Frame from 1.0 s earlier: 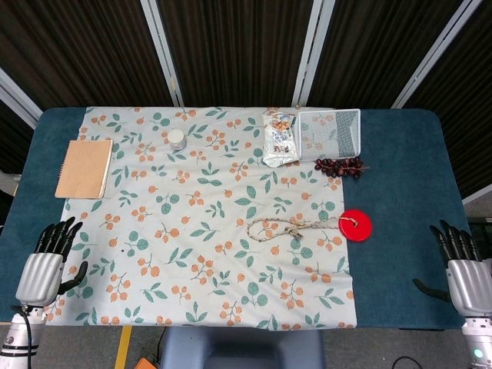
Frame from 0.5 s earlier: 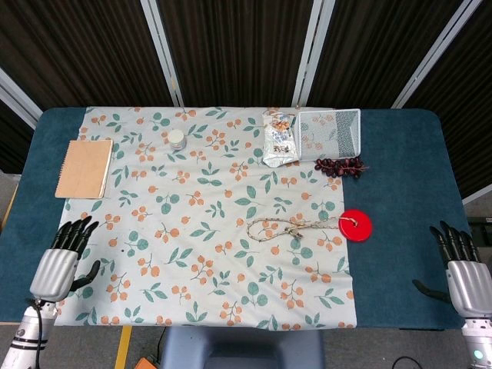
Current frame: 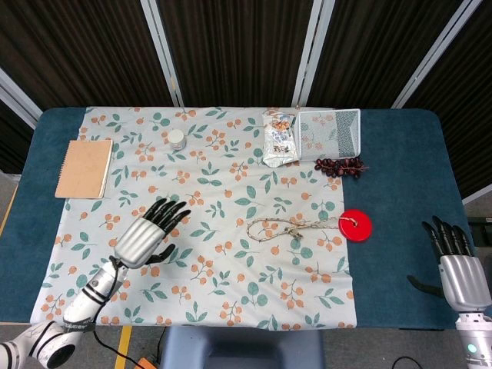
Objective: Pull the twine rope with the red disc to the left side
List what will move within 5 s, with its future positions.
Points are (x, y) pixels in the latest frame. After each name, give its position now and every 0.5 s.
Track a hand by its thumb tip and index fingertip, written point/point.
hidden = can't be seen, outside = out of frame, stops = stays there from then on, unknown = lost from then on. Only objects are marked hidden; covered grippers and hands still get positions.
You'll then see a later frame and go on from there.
red disc: (355, 225) (355, 225) (355, 225) (355, 225) (352, 226) (338, 228) (319, 228) (221, 225) (131, 224) (115, 227) (115, 227)
twine rope: (292, 228) (292, 228) (292, 228) (292, 228) (289, 230) (276, 235) (256, 227) (155, 221) (60, 228) (66, 220) (103, 208)
left robot hand: (174, 245)/(190, 211) (228, 252)/(254, 225) (243, 252)/(268, 228) (238, 251)/(260, 231) (233, 246)/(249, 232) (227, 240)/(235, 231) (205, 229)/(213, 219) (97, 220)/(100, 210) (4, 232)/(3, 221) outside (93, 213)/(92, 189)
right robot hand: (407, 277)/(423, 222) (418, 278)/(437, 224) (422, 278)/(443, 224) (423, 276)/(445, 223) (422, 275)/(444, 223) (419, 275)/(440, 223) (417, 275)/(436, 222) (412, 273)/(429, 220) (409, 273)/(424, 220) (408, 275)/(423, 222) (407, 276)/(423, 223)

